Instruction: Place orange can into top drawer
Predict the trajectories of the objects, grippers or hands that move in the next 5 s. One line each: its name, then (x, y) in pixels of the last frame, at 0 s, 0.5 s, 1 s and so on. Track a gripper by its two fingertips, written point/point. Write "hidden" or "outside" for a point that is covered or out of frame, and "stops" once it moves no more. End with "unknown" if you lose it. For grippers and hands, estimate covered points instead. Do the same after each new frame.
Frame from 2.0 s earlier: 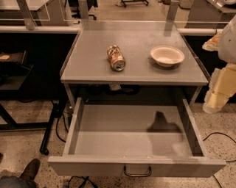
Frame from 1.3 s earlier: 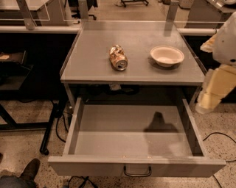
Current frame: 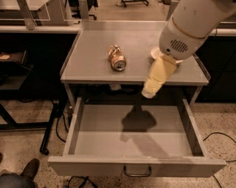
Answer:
robot gripper: (147, 96)/(172, 45) (136, 82)/(164, 40) (134, 77)/(162, 38) (122, 67)/(155, 37) (112, 56)/(150, 37) (110, 55)/(147, 38) (101, 45)/(140, 34) (98, 42)/(137, 33) (100, 46)/(138, 39) (101, 50)/(138, 44) (104, 52)/(135, 48)

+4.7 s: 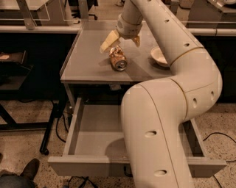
orange can: (118, 58) (118, 58) (119, 58) (120, 56) (123, 52) (126, 47) (128, 46) (130, 48) (129, 54) (128, 59) (126, 70)
robot gripper: (102, 51)/(138, 46) (105, 53)/(133, 49) (109, 54)/(127, 51) (112, 54)/(124, 51) (113, 50)/(126, 47) (115, 45)/(127, 43) (118, 44)/(129, 41) (119, 47)/(131, 43) (117, 53)/(130, 48) (116, 58)/(129, 53) (114, 69)/(127, 64)

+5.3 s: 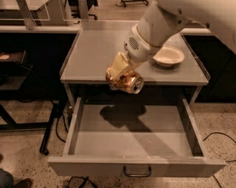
orange can: (125, 80) (120, 96) (118, 101) (117, 110) (116, 118) (116, 125) (118, 130) (117, 134) (117, 137) (117, 140) (115, 142)
robot gripper: (112, 79)/(125, 73) (108, 95)/(121, 90) (107, 100)/(119, 95) (106, 108)/(118, 103) (104, 115)/(117, 111) (104, 122)/(117, 118) (106, 126)/(119, 123) (106, 130)/(118, 126) (107, 133)/(119, 130) (109, 136)/(120, 133) (107, 138)/(122, 134)

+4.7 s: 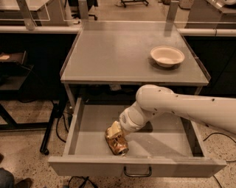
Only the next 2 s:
robot gripper: (109, 137)/(121, 134) (106, 139)/(122, 134) (103, 138)/(126, 134) (100, 137)/(132, 134) (98, 135)/(137, 133)

